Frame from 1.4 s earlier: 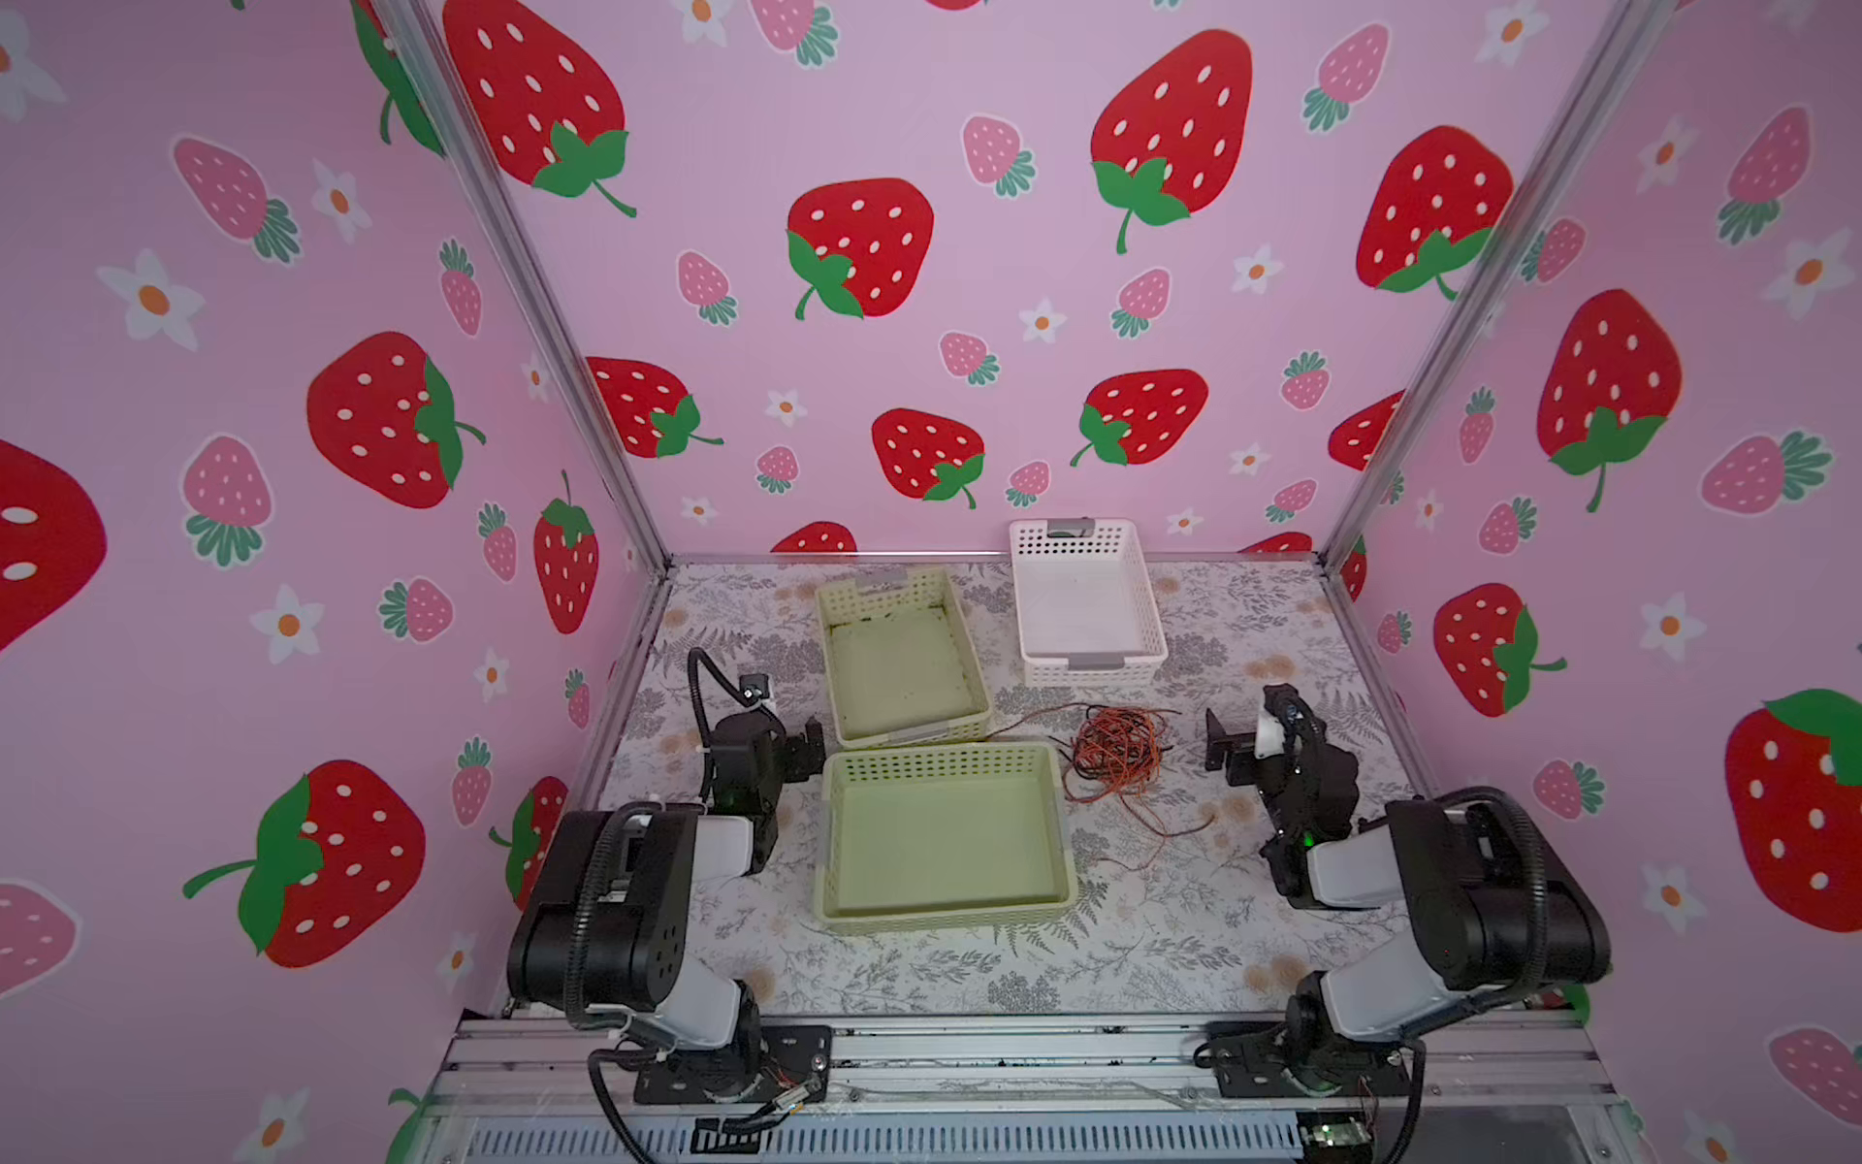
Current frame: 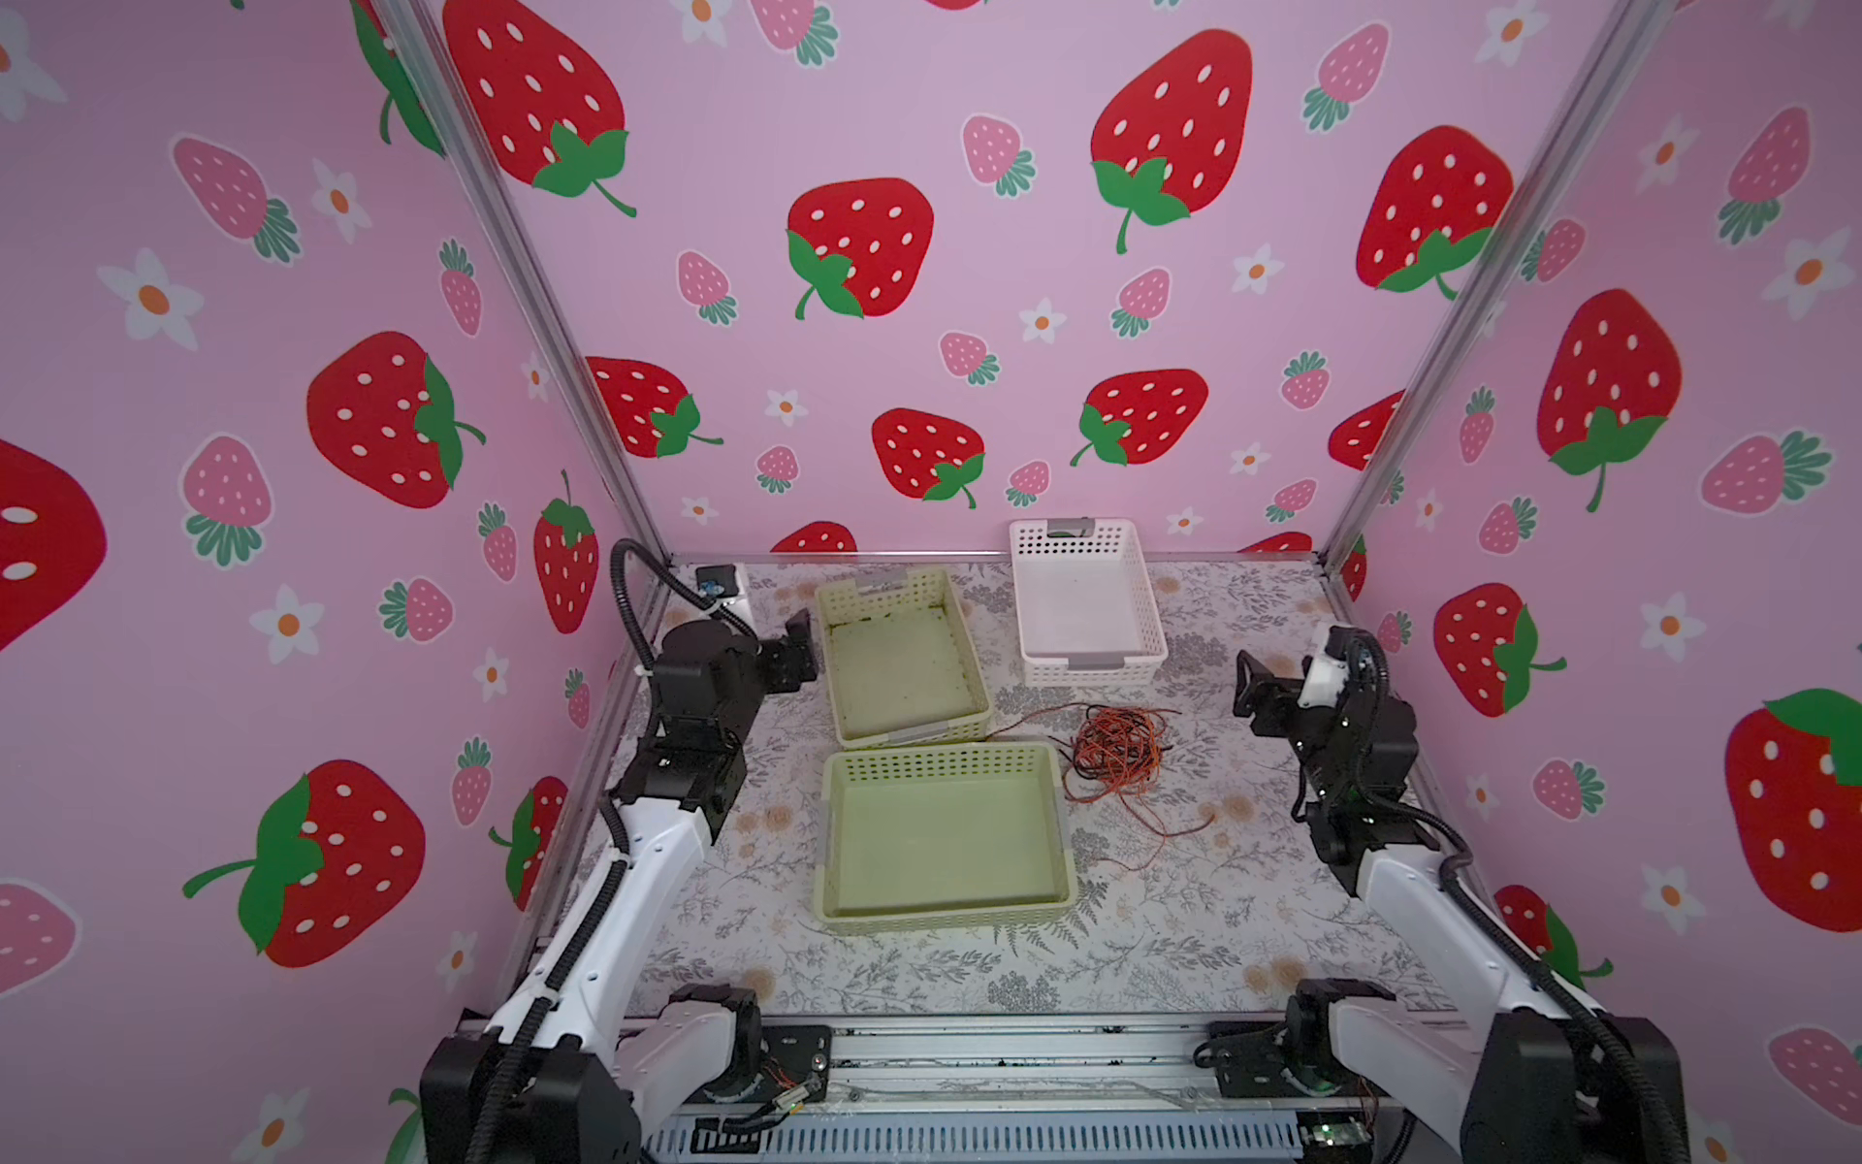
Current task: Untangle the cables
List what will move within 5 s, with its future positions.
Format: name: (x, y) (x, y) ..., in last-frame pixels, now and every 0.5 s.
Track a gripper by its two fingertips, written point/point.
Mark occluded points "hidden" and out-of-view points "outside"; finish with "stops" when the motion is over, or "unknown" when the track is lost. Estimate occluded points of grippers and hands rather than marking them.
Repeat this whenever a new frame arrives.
robot's left gripper: (742, 621)/(809, 616) (1031, 678)/(1074, 713) (1076, 695)/(1114, 728) (1078, 695)/(1116, 728) (1078, 687)/(1119, 721) (1083, 679)/(1123, 719) (1115, 656)/(1155, 712) (1124, 669)/(1164, 717) (1162, 675)/(1165, 678) (1160, 663)/(1160, 664) (1168, 654)/(1169, 655)
robot's right gripper: (1241, 654)/(1299, 661) (1166, 732)/(1198, 742) (1143, 793)/(1169, 800) (1140, 802)/(1151, 805) (1162, 799)/(1163, 799) (1207, 663)/(1207, 663) (1197, 589)/(1197, 589) (1164, 620)/(1164, 620) (1157, 641)/(1157, 640) (1224, 684)/(1284, 689) (1153, 754)/(1185, 766)

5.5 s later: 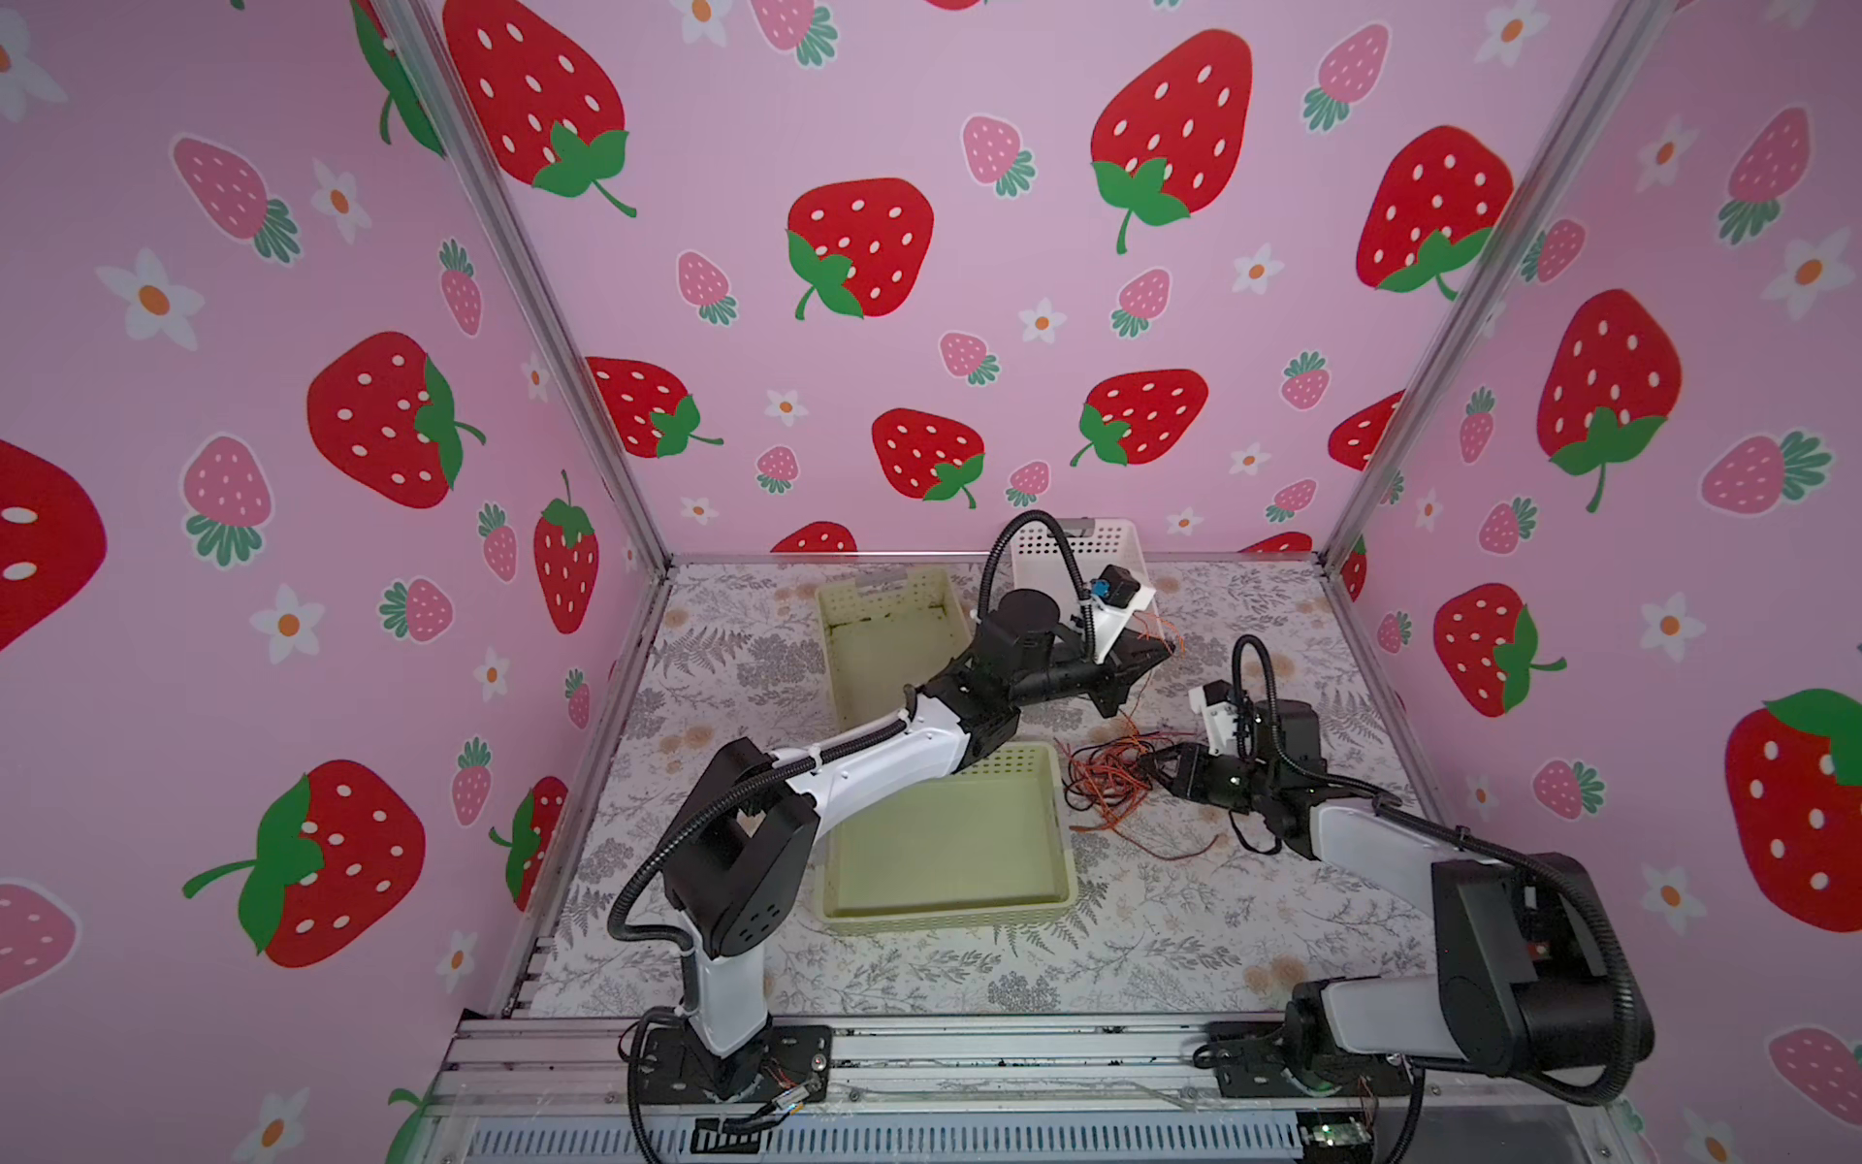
orange cable: (1137, 754) (1139, 740) (1140, 727) (1140, 714) (1139, 702) (1138, 691) (1124, 672) (1090, 643) (1056, 614) (1017, 587) (970, 563)
red cable: (1117, 771) (1135, 776) (1153, 780) (1167, 781) (1175, 776) (1182, 771) (1193, 765) (1207, 757) (1222, 750) (1234, 743) (1241, 737)
black cable: (1108, 771) (1124, 771) (1140, 771) (1152, 770) (1160, 766) (1168, 762) (1179, 757) (1194, 751) (1210, 746) (1223, 741) (1234, 737)
robot's left gripper: (1173, 649)/(1174, 650) (1161, 609)/(1162, 610) (1115, 570)/(1116, 572) (1136, 564)/(1137, 565) (1141, 546)/(1142, 547) (1138, 536)/(1139, 537) (1062, 482)/(1063, 483) (969, 442)/(971, 443) (889, 414)/(890, 415) (840, 408)/(842, 409) (777, 398)/(778, 399)
robot's right gripper: (1139, 758)/(1144, 760) (1168, 732)/(1168, 732) (1205, 722)/(1205, 722) (1206, 724)/(1239, 732) (1168, 739)/(1212, 745) (1176, 770)/(1188, 770) (1231, 747)/(1239, 748) (1255, 748)/(1264, 750) (1268, 745)/(1278, 747) (1291, 738)/(1300, 741) (1295, 734)/(1304, 737)

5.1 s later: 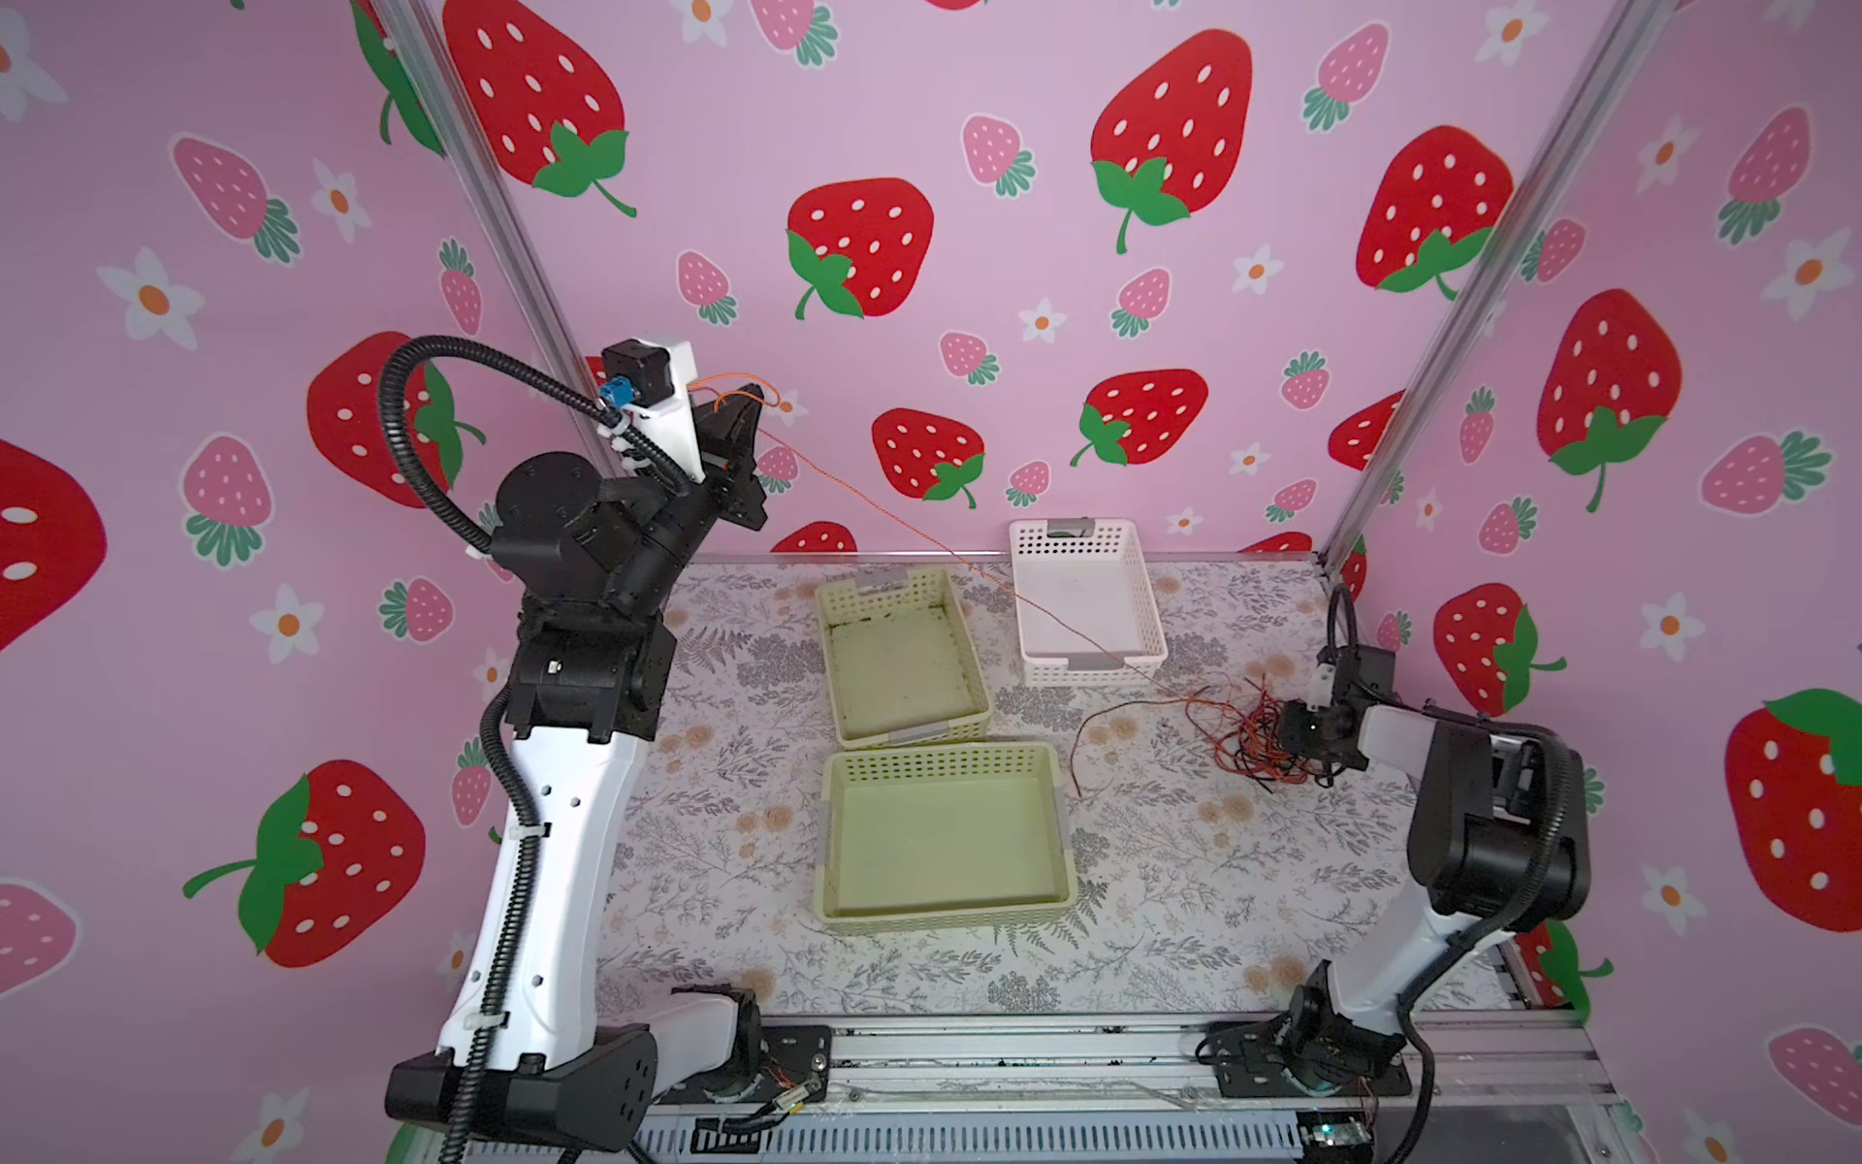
orange cable: (960, 559) (878, 563) (796, 567) (797, 554) (816, 536) (821, 511) (857, 549) (885, 623) (894, 665) (887, 684) (890, 688)
red cable: (1242, 736) (1249, 731) (1256, 726) (1235, 725) (1210, 725) (1196, 729) (1185, 730) stops
black cable: (1237, 736) (1234, 728) (1231, 720) (1215, 720) (1196, 722) (1183, 726) (1173, 727) stops
robot's left gripper: (756, 391)/(758, 392) (683, 365)/(685, 365) (630, 361)/(631, 361) (731, 383)/(732, 384) (744, 284)/(745, 284) (720, 207)/(722, 207) (833, 388)/(834, 389) (881, 532)/(882, 533) (908, 592)/(912, 593) (863, 615)/(907, 615) (931, 632)/(961, 639)
robot's right gripper: (1297, 731)/(1307, 734) (1300, 726)/(1309, 729) (1303, 720)/(1312, 723) (1271, 719)/(1281, 722) (1244, 718)/(1255, 720) (1230, 719)/(1241, 720) (1217, 720)/(1229, 721) (1210, 717)/(1221, 718) stops

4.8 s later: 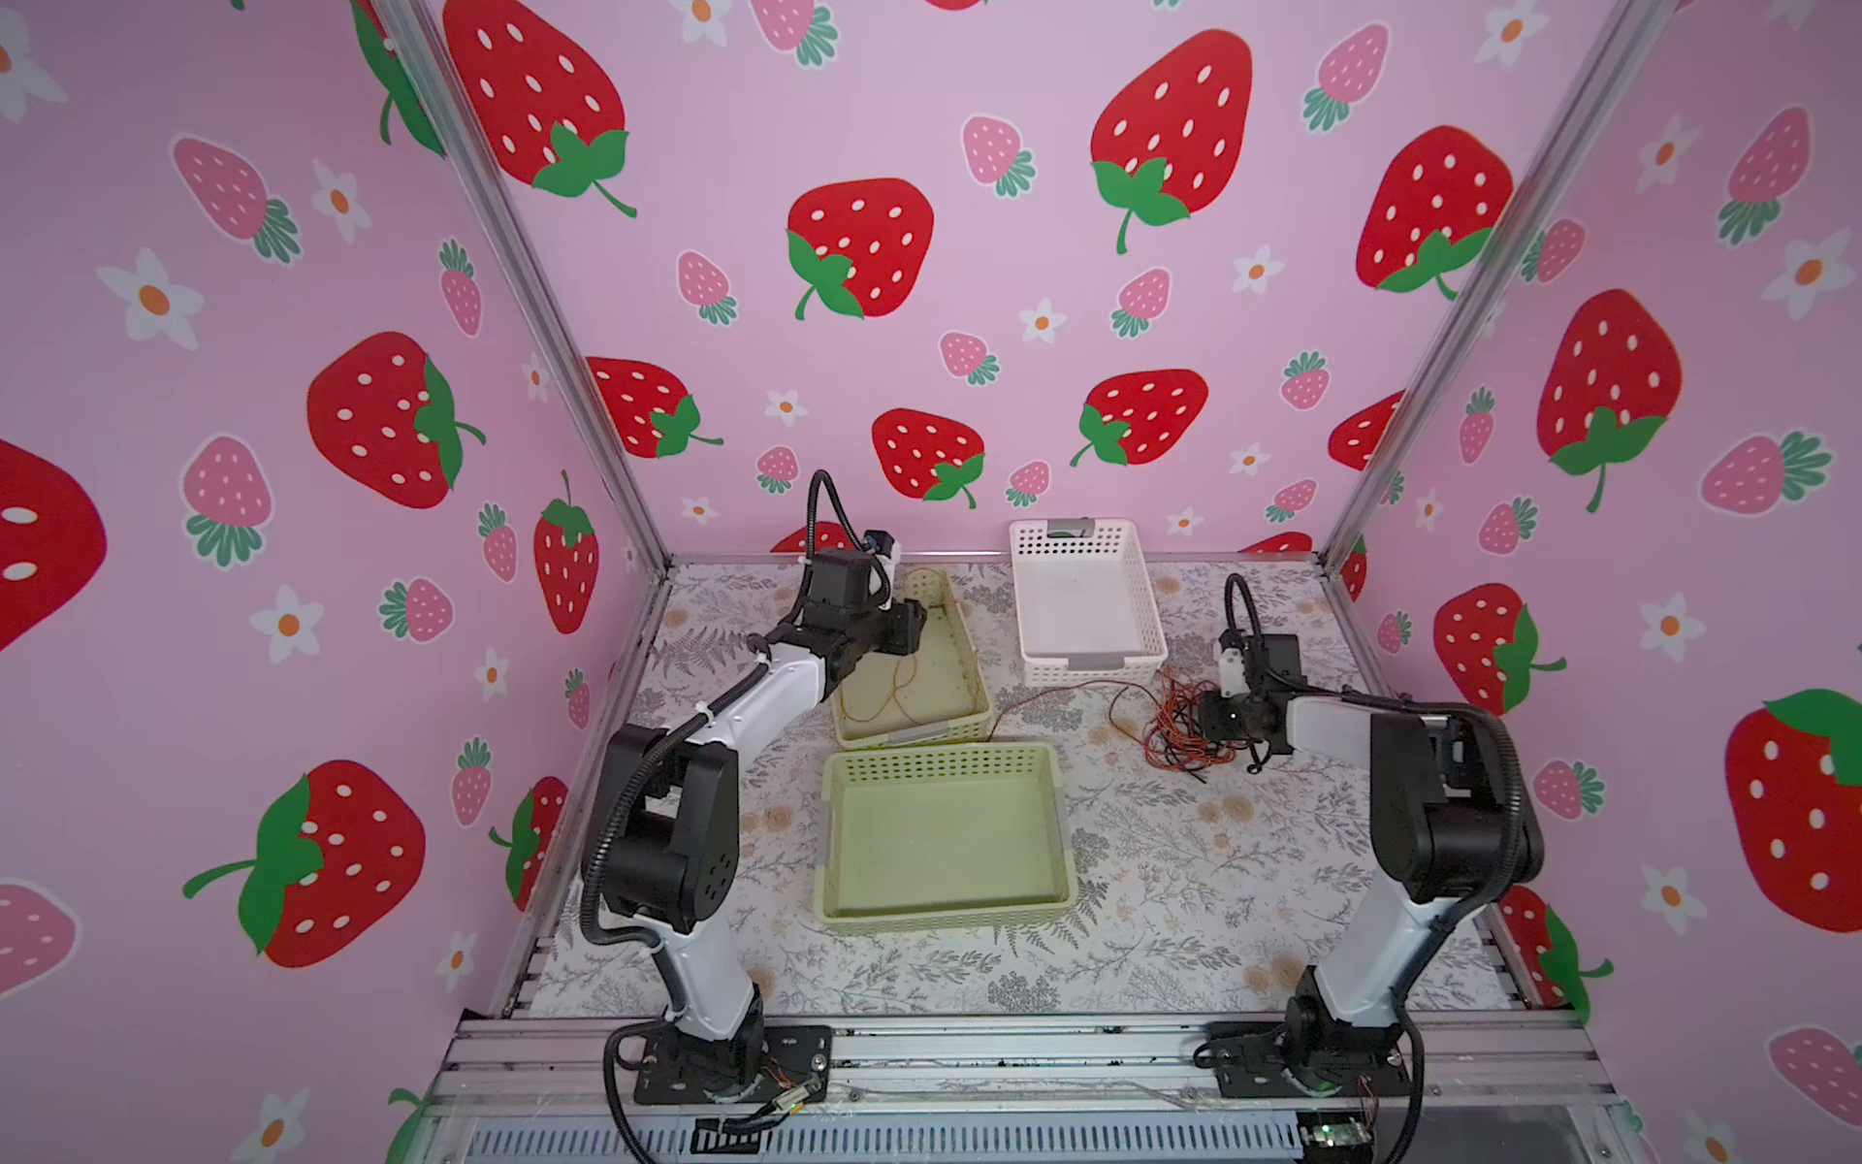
robot's left gripper: (891, 612)/(927, 616) (956, 667)/(979, 672) (960, 678)/(982, 681) (930, 669)/(955, 668) (931, 666)/(957, 665) (961, 662)/(985, 662) (934, 658)/(959, 656) (875, 657)/(899, 654) (873, 659)/(903, 659) (921, 666)/(949, 674) (941, 660)/(946, 661)

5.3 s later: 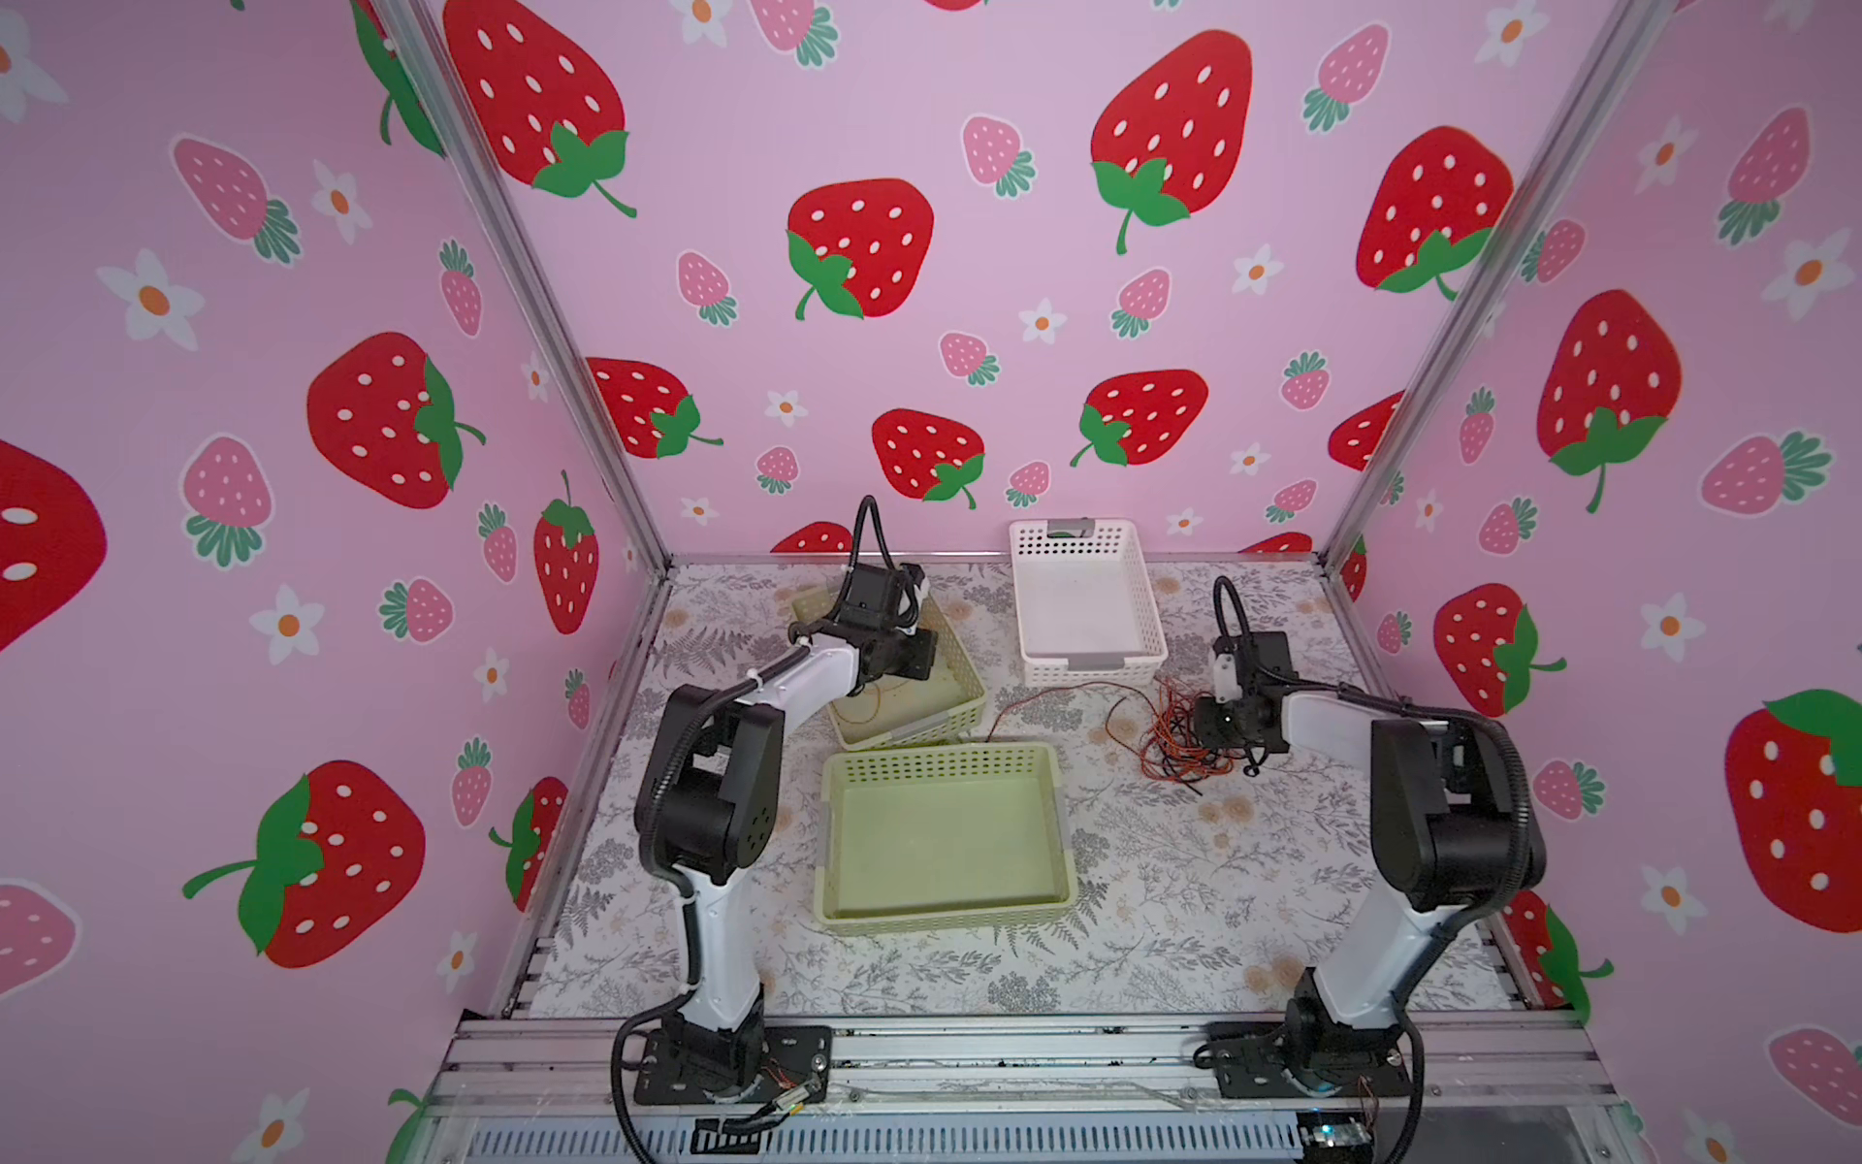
robot's left gripper: (922, 650)/(923, 650) (867, 654)/(867, 654) (891, 650)/(926, 654) (1005, 645)/(1032, 672) (953, 625)/(979, 639) (862, 618)/(926, 629) (869, 608)/(930, 625) (926, 609)/(981, 639) (1009, 616)/(1056, 657) (1124, 660)/(1158, 717) (1166, 662)/(1169, 666)
robot's right gripper: (1201, 722)/(1212, 724) (1204, 719)/(1215, 720) (1206, 731)/(1244, 734) (1198, 724)/(1240, 727) (1194, 710)/(1233, 711) (1175, 701)/(1212, 698) (1157, 703)/(1188, 698) (1170, 702)/(1170, 702) (1184, 617)/(1184, 617) (1159, 596)/(1159, 596) (1161, 584)/(1162, 584)

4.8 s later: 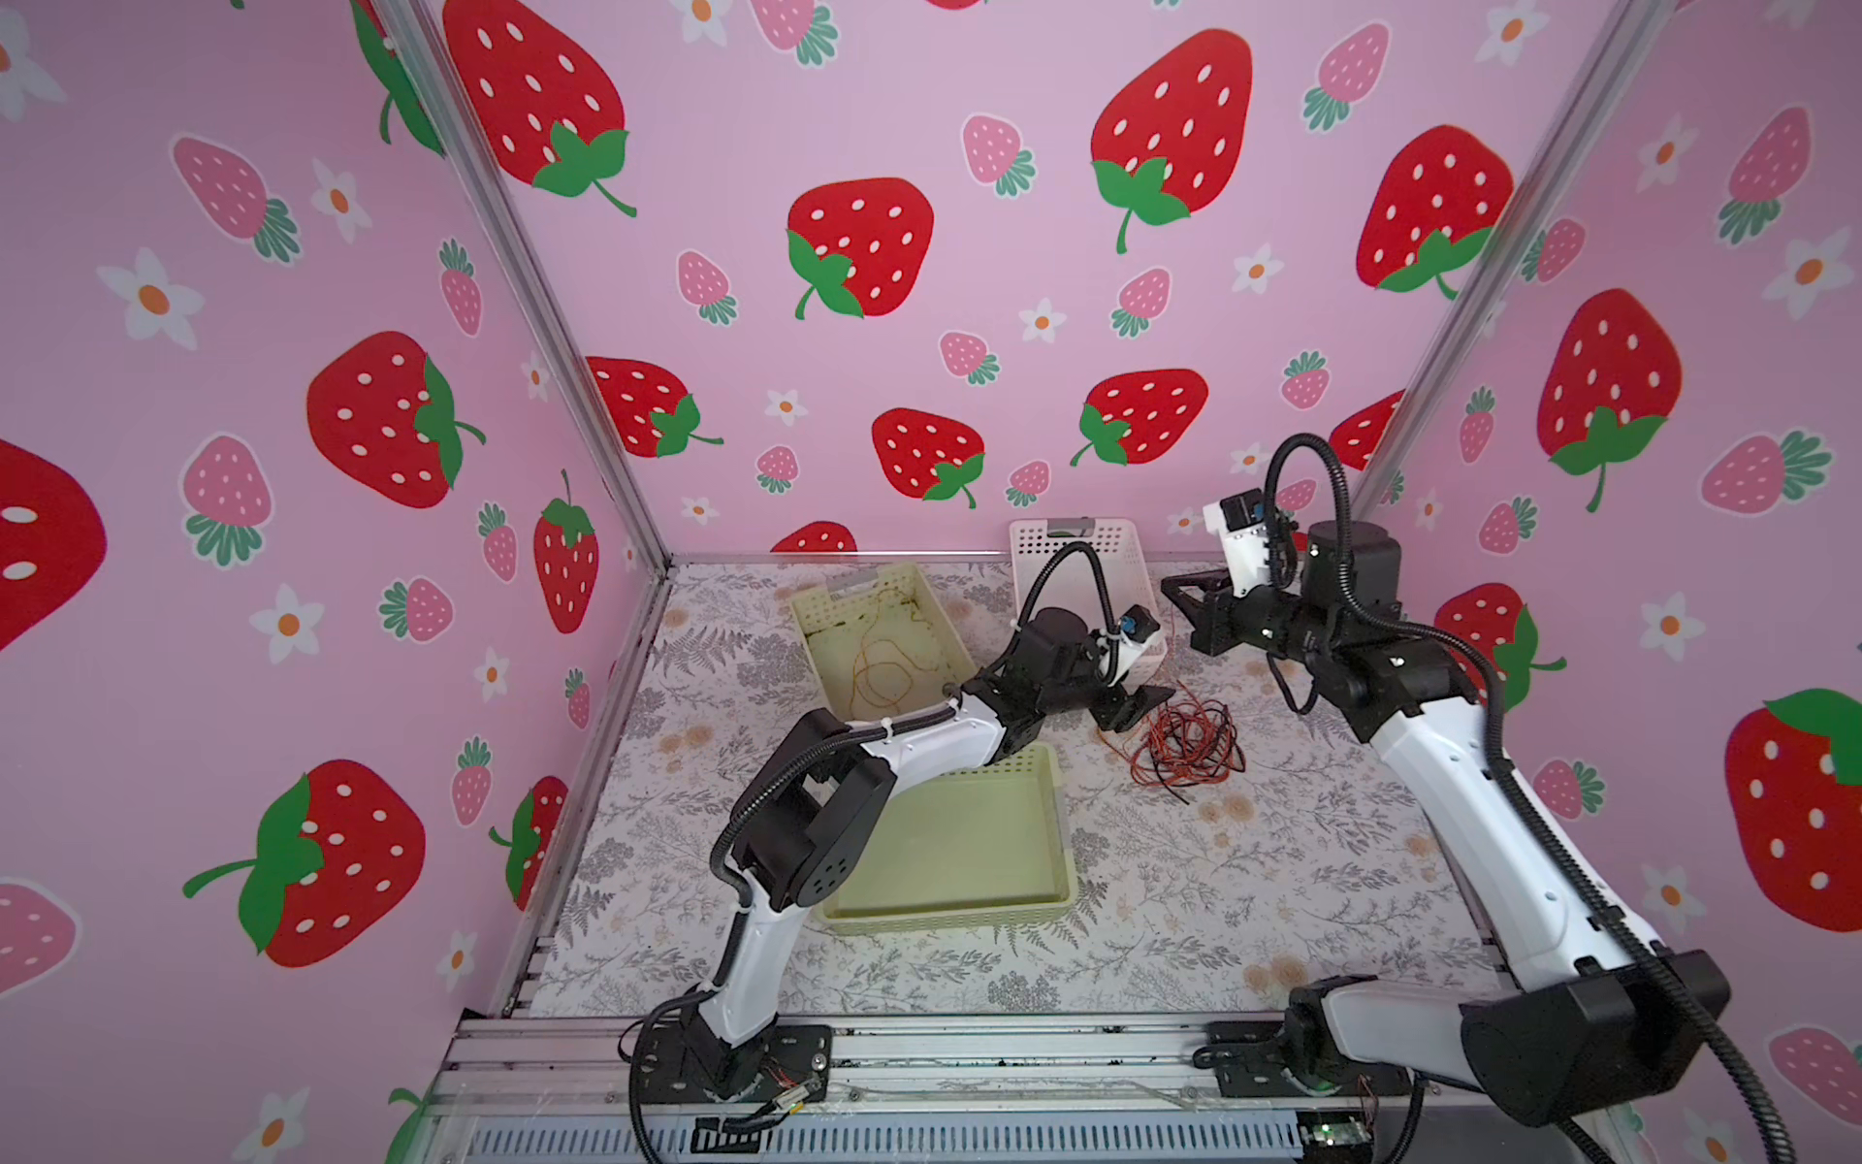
red cable: (1175, 733) (1175, 730) (1168, 723) (1155, 712) (1160, 697) (1153, 670) (1142, 666) (1136, 673) (1096, 675) (1077, 672) (1081, 668)
black cable: (1184, 745) (1184, 745) (1179, 748) (1170, 736) (1180, 728) (1199, 722) (1199, 722) (1188, 728) (1136, 738) (1112, 739) (1116, 739)
robot's left gripper: (1146, 655)/(1173, 692) (1163, 635)/(1164, 637) (1162, 610)/(1163, 611) (1176, 585)/(1176, 587) (1179, 560)/(1180, 561) (1099, 500)/(1100, 501) (1011, 470)/(1012, 470) (1005, 442)/(1006, 442) (1014, 412)/(1015, 413) (1047, 431)/(1049, 432) (1061, 410)/(1062, 412)
robot's right gripper: (1160, 585)/(1160, 585) (1201, 594)/(1244, 587) (1167, 715)/(1209, 710) (1152, 716)/(1186, 713) (1158, 731)/(1170, 730) (1187, 720)/(1196, 721) (1189, 709)/(1203, 710) (1190, 720)/(1227, 722) (1153, 733)/(1188, 727) (1099, 709)/(1125, 694) (1097, 742)/(1134, 723)

